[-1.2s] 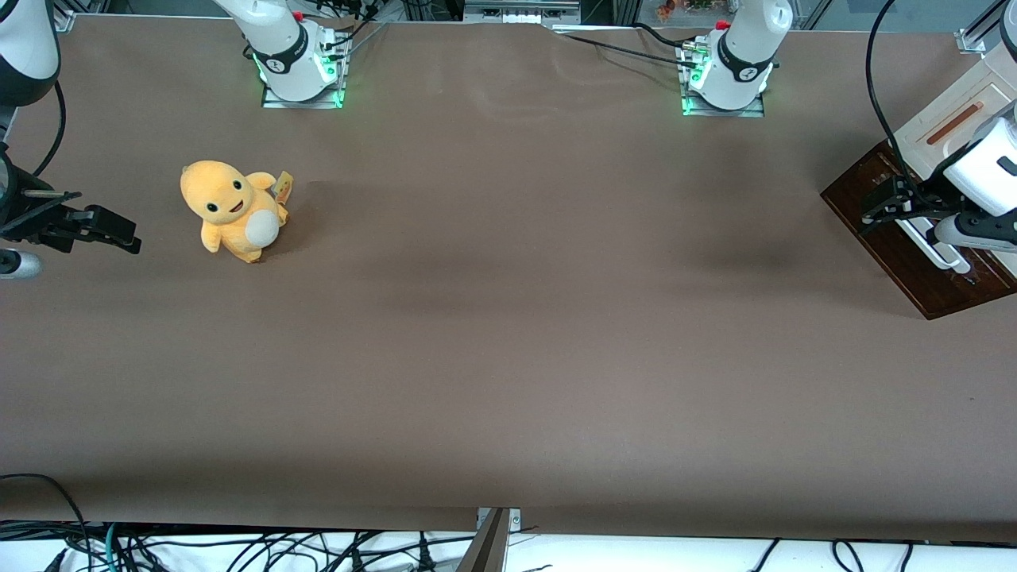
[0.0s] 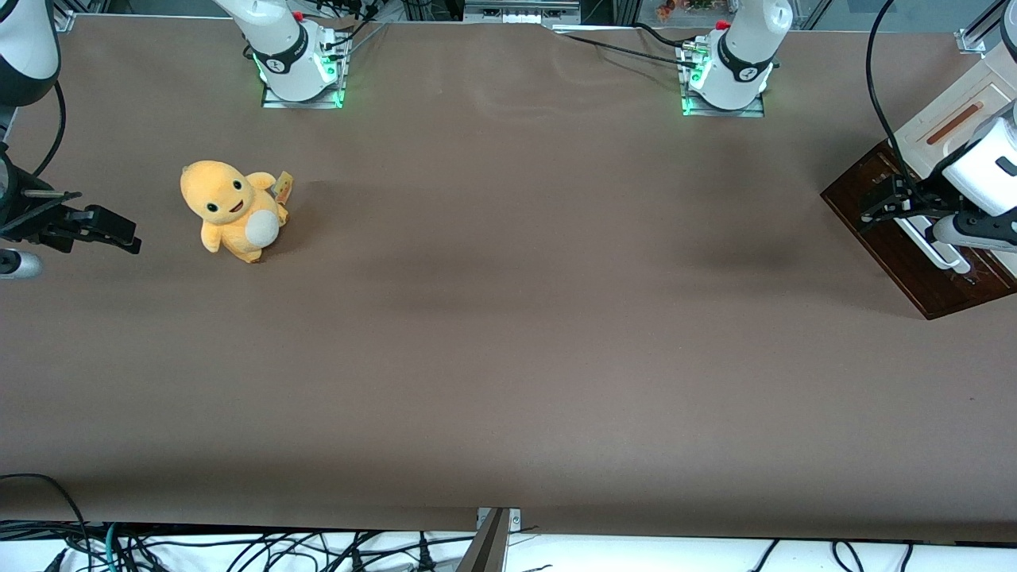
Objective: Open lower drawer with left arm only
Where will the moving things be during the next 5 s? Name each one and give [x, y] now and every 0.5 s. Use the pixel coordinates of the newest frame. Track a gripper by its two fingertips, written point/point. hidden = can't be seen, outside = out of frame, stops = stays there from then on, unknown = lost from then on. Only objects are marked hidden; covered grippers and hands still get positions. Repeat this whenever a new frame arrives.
gripper: [864, 223]/[928, 234] [863, 222]/[928, 233] [859, 224]/[921, 228] [854, 252]/[910, 238] [876, 263]/[931, 246] [882, 264]/[932, 241] [889, 262]/[935, 235] [881, 268]/[926, 241] [880, 273]/[922, 244] [875, 278]/[916, 248] [860, 286]/[900, 256]

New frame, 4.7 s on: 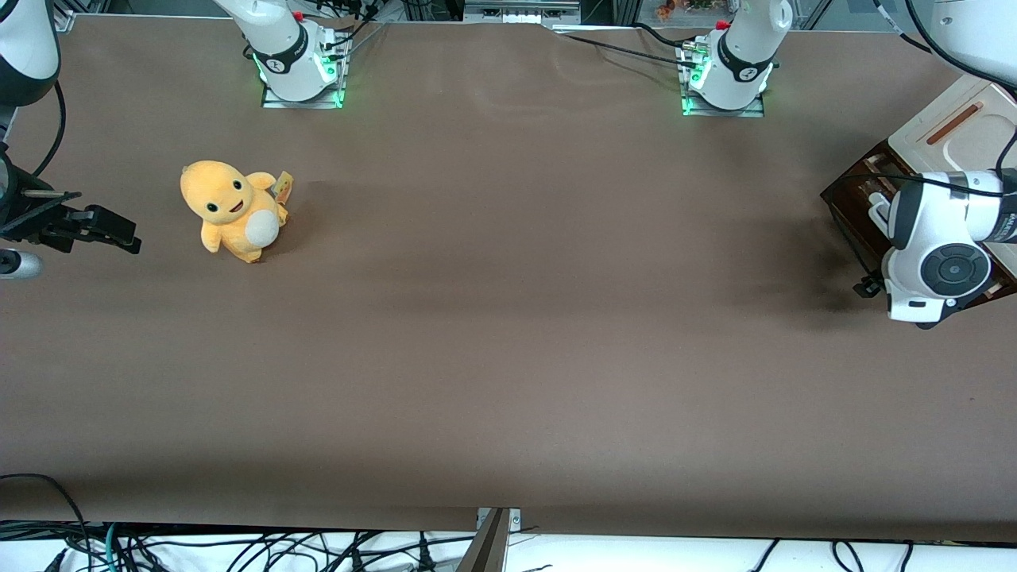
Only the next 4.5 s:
dark wooden drawer with white handle: [946, 229] [938, 232] [932, 235] [928, 237] stops
gripper: [865, 283]/[906, 252] [858, 288]/[897, 257] [853, 291]/[891, 260] [848, 294]/[887, 262] [842, 298]/[881, 267] [860, 295]/[903, 264] [809, 306]/[853, 279] [887, 268]/[938, 262] [894, 244]/[955, 248] [871, 206]/[937, 217]

